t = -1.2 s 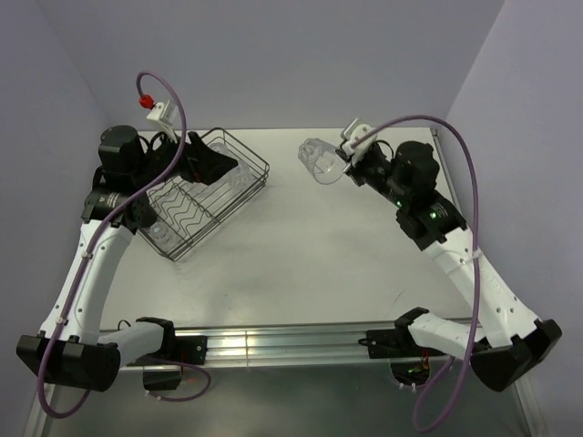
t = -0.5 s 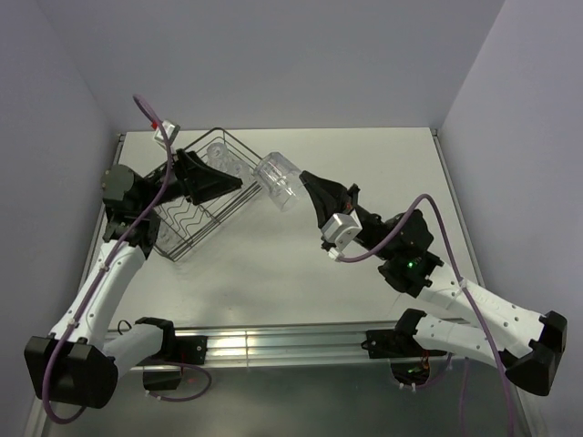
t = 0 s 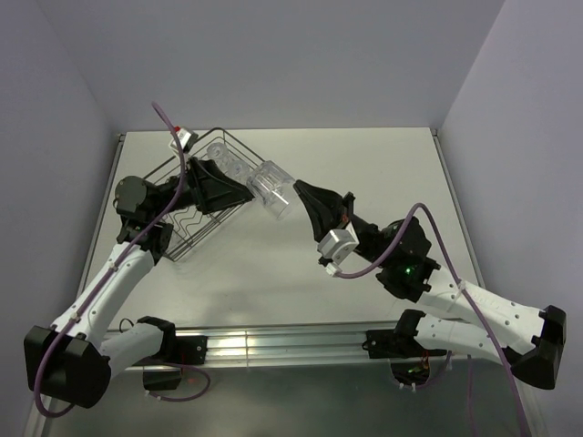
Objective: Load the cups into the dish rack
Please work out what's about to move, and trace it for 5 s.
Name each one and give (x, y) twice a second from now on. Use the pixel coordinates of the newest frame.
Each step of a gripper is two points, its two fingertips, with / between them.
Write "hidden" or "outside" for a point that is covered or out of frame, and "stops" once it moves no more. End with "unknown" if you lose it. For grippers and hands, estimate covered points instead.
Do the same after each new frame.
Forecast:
clear plastic cup: (272, 188) (269, 199) (270, 199) (271, 199) (266, 192) (236, 155) (219, 156) (206, 168) (200, 177) (202, 180) (206, 183)
robot's left gripper: (257, 192)/(251, 194) (259, 189)/(250, 191) (259, 188)/(252, 189) (260, 188)/(254, 189) (254, 184)/(250, 184) (217, 145)/(223, 148) (189, 139)/(209, 145) (189, 157)/(209, 162) (193, 171)/(212, 175) (193, 173)/(212, 177) (198, 175)/(217, 181)
robot's right gripper: (295, 182)/(295, 182) (288, 193)/(288, 193) (290, 192)/(290, 192) (287, 197)/(292, 190) (286, 205)/(303, 180) (294, 204)/(313, 178) (305, 191)/(325, 167) (308, 186)/(336, 156) (313, 179)/(343, 152) stops

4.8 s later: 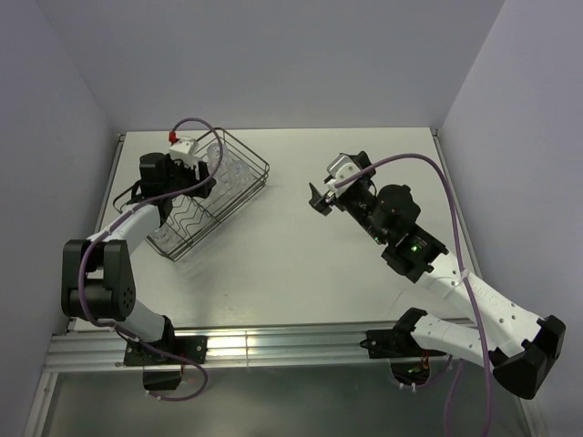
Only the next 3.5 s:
robot's left gripper: (196, 175)/(215, 181) (201, 176)/(220, 184) (203, 179)/(222, 186) (203, 179)/(222, 187) (202, 179)/(222, 188) (197, 177)/(223, 188) (195, 139)/(225, 147) (187, 146)/(219, 151)
robot's right gripper: (311, 181)/(340, 154) (310, 182)/(339, 154) (310, 182)/(339, 154) (311, 182)/(339, 154) (311, 183)/(339, 156) (311, 183)/(339, 155) (342, 166)/(375, 150) (385, 166)/(417, 168)

